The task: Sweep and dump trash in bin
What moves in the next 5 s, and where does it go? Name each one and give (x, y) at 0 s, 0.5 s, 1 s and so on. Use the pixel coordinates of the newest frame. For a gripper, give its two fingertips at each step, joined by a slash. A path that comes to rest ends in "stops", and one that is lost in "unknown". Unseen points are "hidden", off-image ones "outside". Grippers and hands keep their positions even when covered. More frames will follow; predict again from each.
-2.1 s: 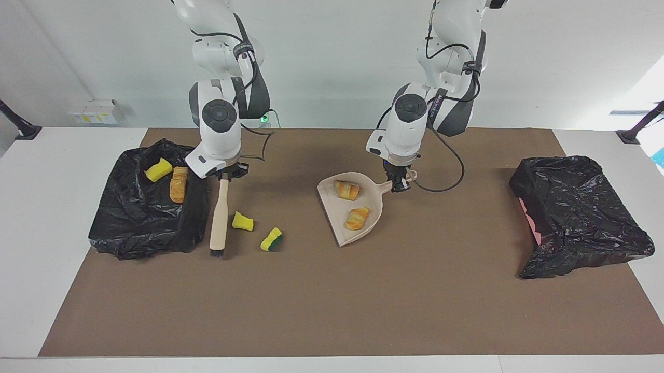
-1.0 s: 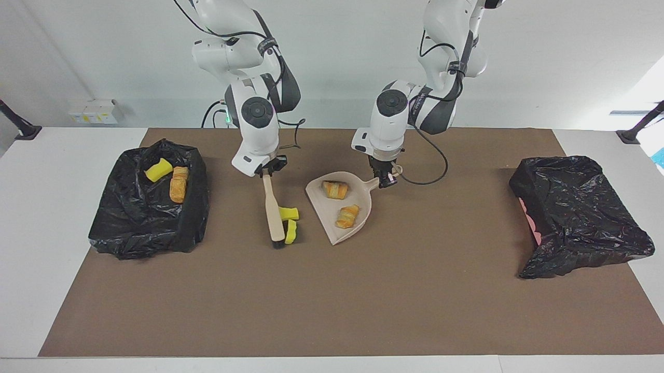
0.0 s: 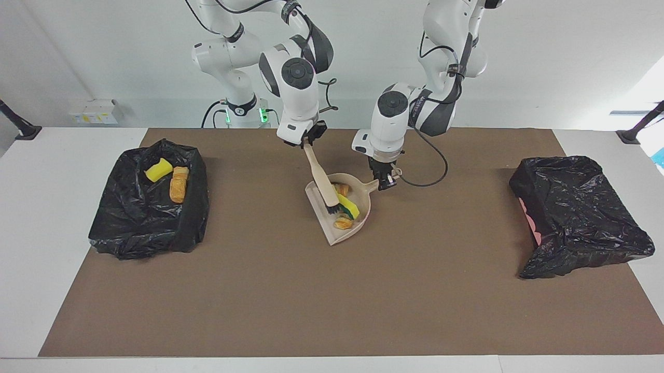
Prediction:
beige hand brush: (321, 177) (318, 169) (322, 163) (339, 139) (354, 141) stops
beige dustpan: (342, 206) (360, 213) (366, 216) (394, 217) (443, 209) (498, 195) (541, 183) (571, 185) (622, 187) (648, 182) (619, 183)
yellow and green sponge: (341, 200) (344, 205) (350, 207) (378, 205) (427, 197) (482, 184) (524, 173) (550, 176) (574, 187) (569, 200) (569, 200)
yellow and green sponge: (349, 209) (349, 222) (353, 225) (381, 223) (430, 215) (485, 201) (528, 189) (554, 192) (586, 206) (594, 221) (596, 222)
golden bread piece: (338, 191) (353, 195) (359, 198) (389, 199) (438, 192) (492, 180) (536, 169) (562, 170) (579, 176) (555, 180) (555, 180)
golden bread piece: (345, 220) (361, 225) (367, 228) (395, 231) (444, 225) (499, 212) (542, 199) (570, 200) (586, 207) (557, 213) (554, 211)
robot's left gripper: (376, 183)/(380, 190) (396, 193)/(400, 201) (405, 197)/(409, 205) (436, 205)/(440, 213) (489, 200)/(494, 209) (547, 190)/(551, 199) (601, 175)/(605, 183) (663, 171)/outside outside outside outside
robot's right gripper: (302, 147)/(309, 144) (300, 136)/(308, 134) (314, 124)/(322, 124) (334, 110)/(341, 110) (347, 113)/(354, 113) (347, 121)/(354, 121) (347, 120)/(355, 120) (338, 122)/(360, 123) (320, 117)/(346, 121) (278, 122)/(308, 121) (223, 122)/(257, 123)

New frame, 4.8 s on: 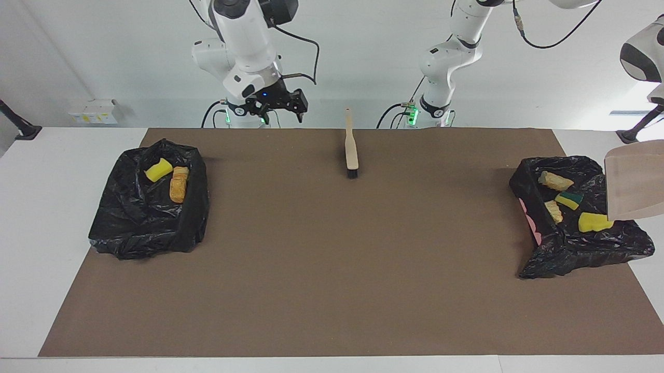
beige dustpan: (645, 179) (568, 189) (538, 193) (432, 209) (377, 225) (367, 230) (362, 233) stops
robot's left gripper: outside (625, 153)/(634, 162) (530, 156)/(539, 163) (442, 165)/(452, 170) (384, 184)/(393, 187) (358, 192)/(367, 193) (352, 197)/(367, 198) (352, 193)/(379, 193) (392, 200)/(420, 195) (449, 196)/(478, 193) (497, 182)/(531, 181)
robot's right gripper: (237, 122)/(270, 121) (194, 135)/(231, 140) (181, 132)/(217, 138) (175, 129)/(210, 136) (178, 127)/(214, 134) (182, 126)/(218, 131) stops

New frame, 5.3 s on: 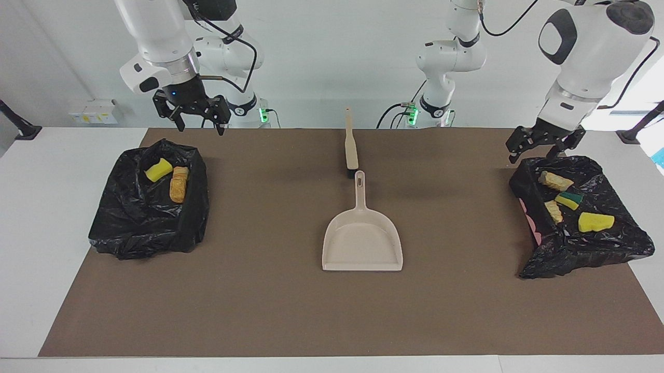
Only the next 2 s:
robot's left gripper: (512, 163)/(547, 161) (516, 140)/(549, 138) (506, 139)/(540, 138) (500, 134)/(535, 135) unknown

